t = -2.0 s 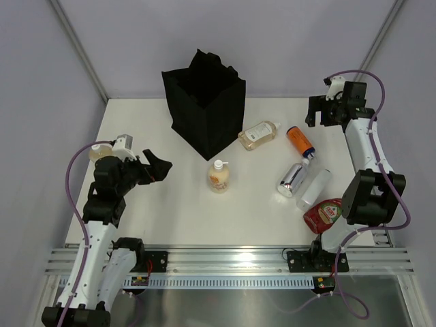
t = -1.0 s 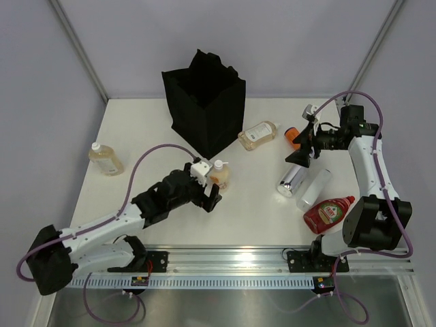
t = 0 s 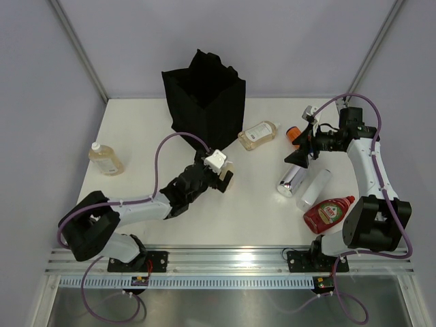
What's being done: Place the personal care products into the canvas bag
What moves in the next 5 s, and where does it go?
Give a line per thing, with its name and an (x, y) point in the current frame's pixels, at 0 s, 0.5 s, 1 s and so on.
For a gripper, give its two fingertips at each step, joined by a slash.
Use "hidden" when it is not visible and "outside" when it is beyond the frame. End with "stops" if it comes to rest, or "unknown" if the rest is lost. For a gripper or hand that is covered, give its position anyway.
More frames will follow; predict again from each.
cream pump bottle: (219, 177) (219, 177) (218, 177) (218, 115) (210, 64) (211, 89) hidden (213, 94) hidden hidden hidden
orange bottle with blue ends: (300, 142) (300, 142) (300, 142) (300, 142) (300, 142) (300, 142) (300, 142) (300, 142) (300, 142) (300, 142) (298, 124)
robot's left gripper: (212, 159)/(231, 173) (222, 155)/(228, 159) (222, 159)/(228, 164) (217, 98)/(224, 101) (196, 41)/(203, 40) (211, 77)/(217, 77) (217, 94)/(227, 94) (212, 82)/(230, 83) (176, 78)/(200, 83) (150, 150)/(174, 148) (141, 164)/(164, 158)
robot's right gripper: (285, 159)/(292, 143) (285, 159)/(292, 143) (285, 159)/(292, 143) (285, 158)/(292, 143) (284, 158)/(292, 142) (284, 158)/(292, 143) (280, 157)/(290, 147) (294, 137)/(313, 131) (294, 144)/(310, 139) (294, 148)/(304, 145) (288, 127)/(297, 127)

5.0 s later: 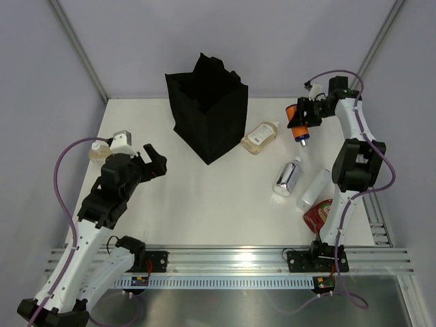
orange bottle with blue ends: (298, 124) (238, 69) (223, 78) (210, 87) hidden hidden hidden hidden hidden hidden hidden
robot's left gripper: (141, 164)/(164, 158) (136, 173)/(159, 165) (129, 180)/(152, 170) (129, 183)/(152, 173) (130, 184)/(153, 174) (130, 186)/(152, 174) (119, 185)/(141, 170) (101, 177)/(119, 159) (104, 165)/(119, 148) (99, 160)/(113, 145) (95, 159)/(109, 145)
robot's right gripper: (288, 127)/(297, 127) (227, 73)/(237, 68) (203, 62)/(215, 61) (197, 91)/(209, 88) (199, 111)/(209, 107) (194, 117)/(206, 110) (197, 115)/(210, 104) (236, 107)/(246, 90) (249, 146)/(254, 128) (254, 146)/(258, 128) (255, 141)/(260, 124)

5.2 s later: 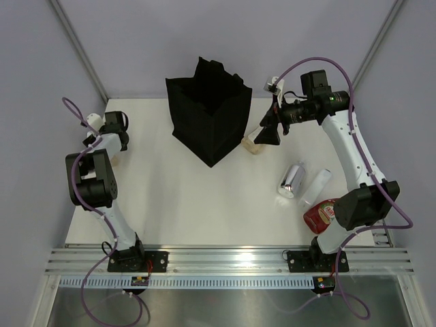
amber soap bottle with white cap: (106, 155) (107, 151) (131, 147) (144, 144) (147, 141) (159, 124) (187, 82) (207, 86) (219, 99) hidden hidden
robot's left gripper: (96, 158)/(108, 146) (104, 154)/(113, 147) (136, 148)/(145, 144) (150, 152)/(160, 149) (151, 146)/(160, 144) (148, 131)/(157, 129) (186, 83)/(195, 82) (212, 93)/(221, 93) (213, 111)/(223, 113) (211, 106)/(228, 111) (183, 84)/(205, 92)
robot's right gripper: (255, 141)/(260, 125) (256, 140)/(262, 125) (255, 143)/(261, 129) (257, 145)/(263, 130) (257, 146)/(263, 132) (257, 146)/(263, 132) (258, 148)/(264, 134) (261, 152)/(269, 139) (262, 150)/(272, 146) (269, 156)/(279, 149) (294, 176)/(288, 155)

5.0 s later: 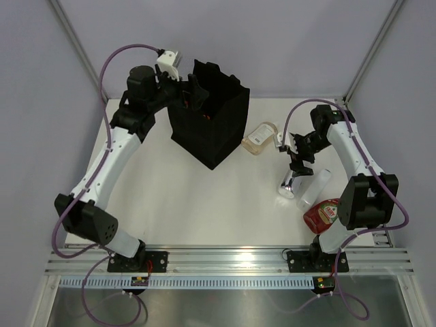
shiny silver bottle: (292, 180) (291, 180) (289, 178) (287, 176) (279, 159) (271, 131) (246, 97) (220, 90) (208, 101) (206, 105) (204, 111)
robot's left gripper: (186, 84)/(207, 92) (161, 128)/(183, 132) (154, 159)/(175, 157) (162, 161)/(181, 157) (165, 162)/(183, 159) (166, 162)/(183, 158) (166, 162)/(183, 158) (166, 163)/(183, 159) (165, 164)/(182, 160) (163, 165)/(181, 161) (162, 167)/(180, 164)
robot's right gripper: (293, 176)/(288, 154) (302, 185)/(290, 167) (298, 188)/(285, 171) (290, 188)/(283, 172) (275, 169)/(277, 157) (261, 140)/(268, 138) (229, 97)/(242, 96) (203, 81)/(220, 80) (194, 108)/(210, 102) (190, 110)/(205, 108) (186, 129)/(197, 121)

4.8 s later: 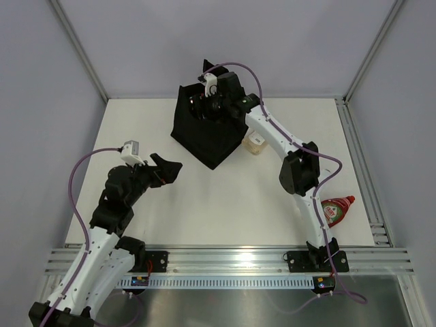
amber soap bottle with white cap: (260, 137) (260, 137) (260, 137) (260, 137) (260, 137) (260, 137) (261, 140) (260, 150) (255, 174) stops
robot's left gripper: (163, 167)/(180, 163) (163, 167)/(181, 164) (176, 158)/(193, 161) (232, 138)/(248, 151) (262, 138)/(278, 150) (252, 126)/(270, 136) (246, 137)/(265, 144) (248, 147)/(265, 155) (240, 172)/(258, 184) (245, 169)/(263, 180) (243, 176)/(259, 185)
robot's right gripper: (188, 124)/(200, 118) (185, 128)/(196, 116) (200, 105)/(209, 89) (279, 103)/(291, 98) (302, 127)/(313, 131) (299, 137)/(308, 141) (299, 132)/(307, 136) stops

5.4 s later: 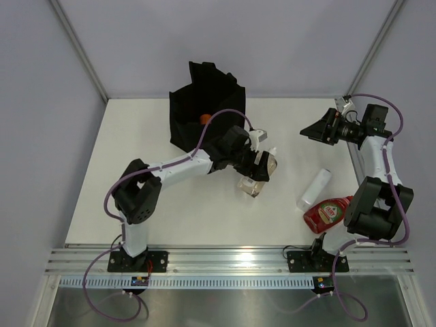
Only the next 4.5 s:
amber soap bottle with white cap: (258, 173) (255, 123) (218, 64) (208, 92) (208, 105) (207, 109) (206, 112) stops
white bottle with dark cap: (314, 189) (314, 189) (314, 189) (314, 189) (314, 189) (314, 189) (314, 189) (316, 190) (312, 178) (296, 160)
robot's left gripper: (254, 172)/(268, 179) (253, 125)/(268, 129) (209, 57)/(225, 55) (199, 97)/(217, 100) (201, 109)/(219, 115) (200, 88)/(221, 96) (176, 96)/(199, 106) (160, 151)/(182, 156) (165, 153)/(187, 155) (167, 155)/(188, 156)
robot's right gripper: (301, 132)/(309, 136) (301, 132)/(309, 136) (301, 133)/(309, 137) (301, 136)/(309, 138) (295, 156)/(304, 145) (306, 169)/(309, 147) (323, 193)/(317, 171) (318, 207)/(307, 188) (309, 188)/(307, 177) (285, 159)/(290, 153)

